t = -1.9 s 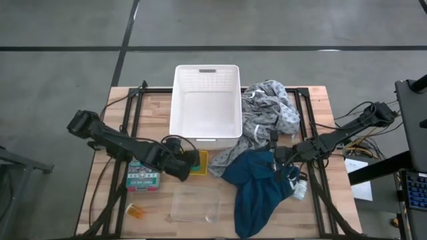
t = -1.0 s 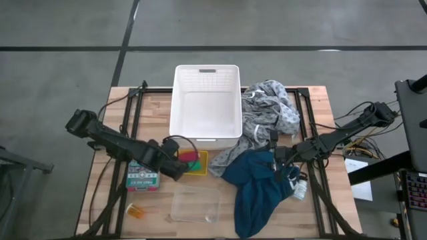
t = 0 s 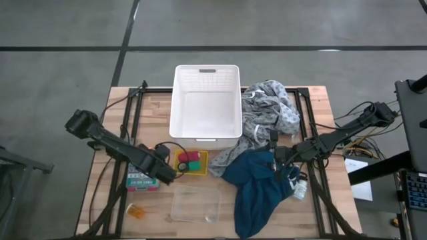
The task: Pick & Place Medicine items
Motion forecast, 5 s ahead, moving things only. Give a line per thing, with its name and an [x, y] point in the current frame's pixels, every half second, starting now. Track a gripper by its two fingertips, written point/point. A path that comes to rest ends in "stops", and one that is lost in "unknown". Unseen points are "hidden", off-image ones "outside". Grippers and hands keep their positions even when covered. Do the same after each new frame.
robot's left gripper: [155, 160]/[159, 163] [151, 155]/[154, 159] [140, 152]/[143, 155] [145, 144]/[148, 148] [145, 147]/[148, 151] [146, 146]/[151, 152] [146, 145]/[153, 154] [146, 146]/[152, 154] [146, 147]/[152, 155] [148, 143]/[155, 149] [144, 143]/[153, 148]

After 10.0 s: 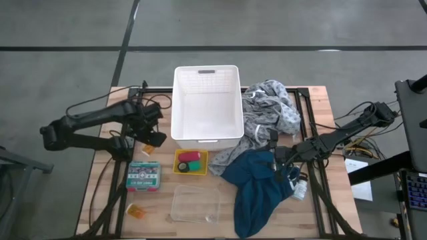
orange pill bottle: [149, 149] [151, 151] hidden hidden hidden [185, 197] [187, 198] hidden hidden hidden hidden
robot's left gripper: [148, 144]/[155, 147] [152, 143]/[158, 147] [158, 159]/[162, 163] [166, 172]/[171, 177] [178, 182]/[182, 190] [184, 190]/[187, 199] [190, 193]/[190, 202] [191, 193]/[191, 203] [191, 191]/[192, 201] stops

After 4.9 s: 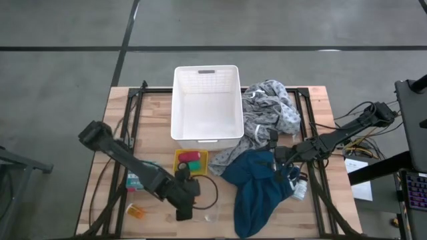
robot's left gripper: [194, 190]/[195, 202] [171, 181]/[175, 192] [153, 194]/[153, 207] [142, 199]/[136, 211] [139, 201]/[133, 212] [141, 204]/[134, 215] [140, 203]/[134, 214] [140, 208]/[134, 219] stops

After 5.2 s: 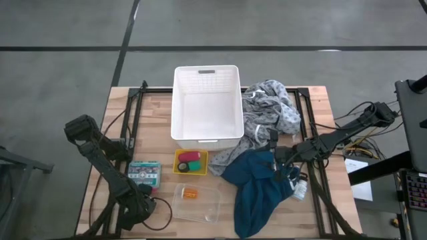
orange pill bottle: hidden hidden hidden [162, 218] [180, 204] [188, 198] [189, 197] [190, 197] [192, 201] [193, 203] [195, 206]
robot's left gripper: [140, 208]/[135, 217] [140, 209]/[135, 217] [144, 213]/[139, 222] [161, 216]/[157, 226] [182, 197]/[180, 207] [190, 193]/[189, 203] [192, 190]/[191, 201] [194, 192]/[193, 202] [196, 197]/[194, 206] stops

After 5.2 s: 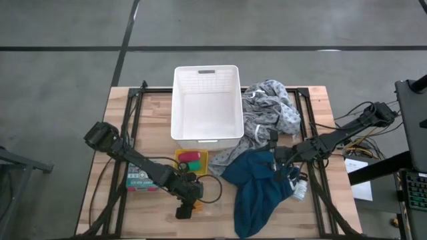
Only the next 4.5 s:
robot's left gripper: [195, 196]/[194, 208] [198, 201]/[195, 213] [203, 191]/[198, 203] [198, 152]/[196, 164] [178, 145]/[175, 158] [172, 142]/[169, 155] [173, 142]/[170, 154] [173, 142]/[170, 154] [173, 143]/[170, 155] [173, 145]/[170, 157]

